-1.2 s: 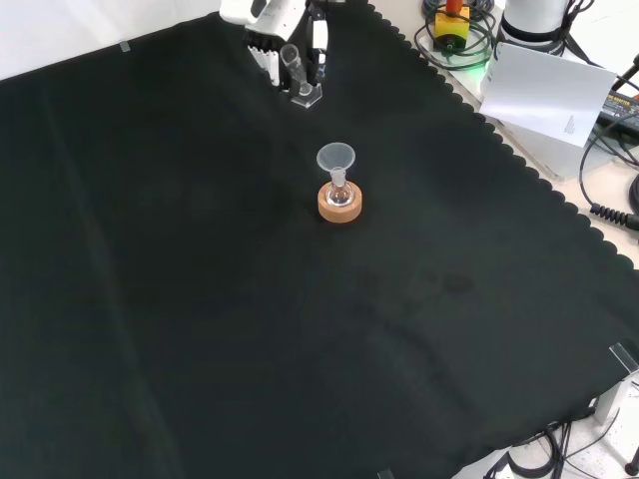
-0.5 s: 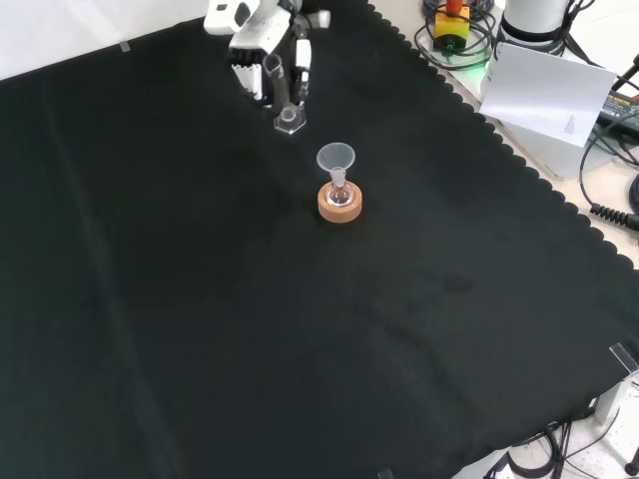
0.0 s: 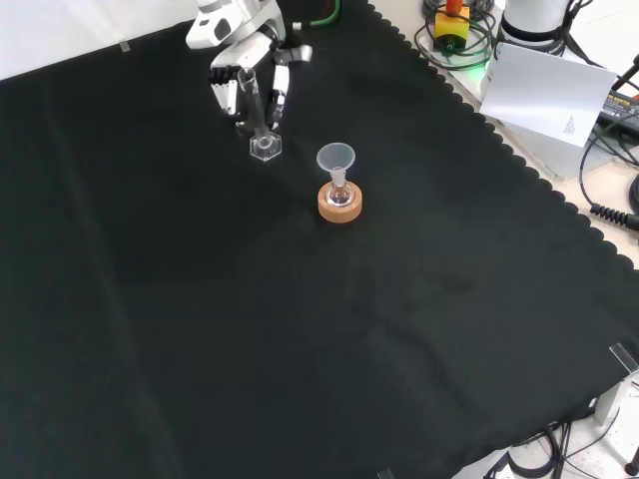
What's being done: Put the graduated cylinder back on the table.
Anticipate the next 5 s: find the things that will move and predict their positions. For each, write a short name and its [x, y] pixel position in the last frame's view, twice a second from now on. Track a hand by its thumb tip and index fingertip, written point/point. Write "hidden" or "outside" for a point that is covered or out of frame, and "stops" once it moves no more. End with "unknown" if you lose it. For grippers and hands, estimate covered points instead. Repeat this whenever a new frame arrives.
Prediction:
clear graduated cylinder: [257, 114] [241, 128] [234, 143] [234, 150] [234, 152] [235, 154] [234, 153] [231, 153] stops
white five-fingered robot hand: [272, 126]/[241, 128] [255, 139]/[226, 141] [247, 155]/[219, 154] [248, 163]/[219, 162] [248, 164]/[219, 163] [250, 165]/[217, 167] [249, 164]/[214, 168] [252, 157]/[200, 163] [254, 150]/[187, 158] [255, 134]/[177, 135] [254, 110]/[169, 101]

